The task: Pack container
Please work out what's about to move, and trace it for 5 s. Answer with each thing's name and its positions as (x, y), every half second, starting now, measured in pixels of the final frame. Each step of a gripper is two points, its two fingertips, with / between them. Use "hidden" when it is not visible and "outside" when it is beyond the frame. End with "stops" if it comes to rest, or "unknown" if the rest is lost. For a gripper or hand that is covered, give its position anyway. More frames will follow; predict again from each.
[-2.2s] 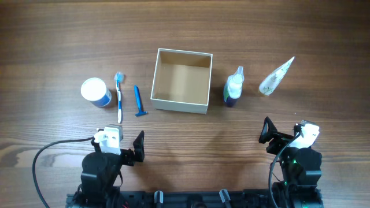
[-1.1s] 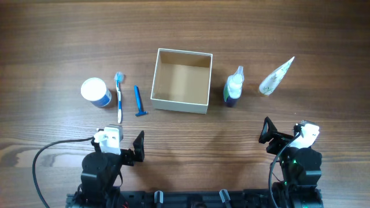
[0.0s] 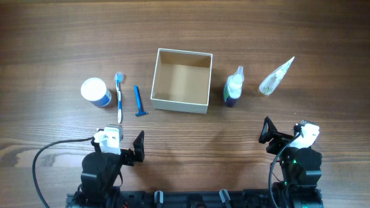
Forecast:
robot's right gripper: (266, 121)/(293, 128) (266, 121)/(293, 128) (266, 121)/(293, 128) (274, 106)/(288, 115) (269, 73)/(297, 73) (222, 66)/(253, 63) (222, 80)/(247, 81) (229, 83)/(243, 84) (229, 78)/(252, 79) (227, 87)/(247, 88) (228, 85)/(244, 85)

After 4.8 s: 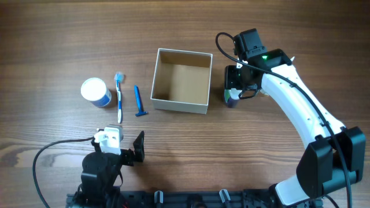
pump bottle with dark blue liquid: (234, 88) (234, 88) (229, 82) (224, 75) (211, 73) (203, 68) stops
white squeeze tube: (276, 77) (276, 77) hidden hidden hidden (276, 77) (276, 77) (276, 77) (276, 73) (233, 75) (207, 79)
robot's right gripper: (227, 84)/(244, 85) (230, 85)/(242, 86) (231, 87)/(242, 87) (225, 74)/(238, 72) (186, 69)/(198, 67) (194, 57)/(212, 55) (203, 64)/(230, 60) (274, 56)/(299, 67) (282, 68)/(282, 68) (240, 77)/(241, 77) (205, 71)/(206, 71)

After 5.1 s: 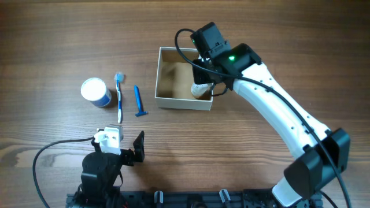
round white jar with blue label: (96, 92) (96, 92) hidden hidden (96, 92) (94, 97) (88, 107) (89, 107) (89, 107) (89, 107) (103, 78)
robot's left gripper: (113, 129)/(142, 133) (113, 129)/(142, 133) (114, 126)/(143, 130) (94, 101)/(129, 100) (80, 76)/(110, 67) (82, 91)/(109, 82) (77, 94)/(104, 84) (64, 106)/(94, 92) (71, 110)/(97, 95) (76, 109)/(97, 97) (78, 90)/(100, 79)
robot's right gripper: (204, 73)/(205, 72) (235, 56)/(269, 61) (292, 50)/(322, 69) stops

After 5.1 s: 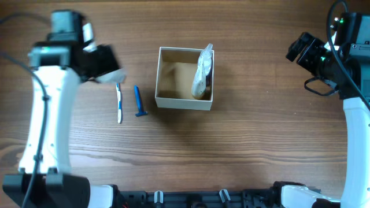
round white jar with blue label: (107, 71) (167, 66) (179, 66) stops
blue and white toothbrush: (119, 97) (119, 97) (119, 97) (119, 97) (119, 97) (121, 97) (141, 87) (161, 78) (166, 76) stops
blue disposable razor: (139, 102) (139, 102) (139, 102) (139, 102) (139, 102) (139, 102) (139, 102) (139, 102) (139, 102) (139, 102) (155, 94)
robot's left gripper: (94, 70)/(117, 62) (164, 56)/(186, 58) (164, 54)/(192, 57) (95, 79)/(121, 72) (106, 98)/(123, 93) (117, 99)/(117, 99) (165, 61)/(165, 61) (166, 63)/(170, 64) (121, 72)/(138, 71) (132, 95)/(142, 94) (135, 94)/(136, 94)

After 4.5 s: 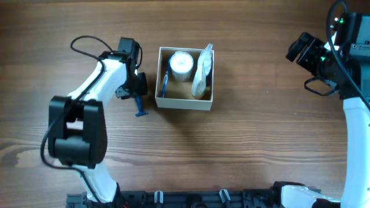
blue disposable razor: (139, 102) (155, 94) (170, 86) (180, 81) stops
robot's left gripper: (132, 95)/(142, 94) (135, 94)/(136, 94) (161, 56)/(163, 56) (138, 62)/(170, 63) (97, 67)/(137, 64) (94, 95)/(128, 91) (111, 121)/(139, 120) stops
robot's right gripper: (292, 50)/(321, 69) (292, 50)/(321, 69) (292, 50)/(321, 69) (292, 50)/(321, 69) (292, 50)/(321, 69) (292, 50)/(321, 69) (292, 50)/(321, 69) (292, 50)/(321, 69) (292, 50)/(321, 69) (294, 50)/(324, 69) (297, 79)/(325, 94)

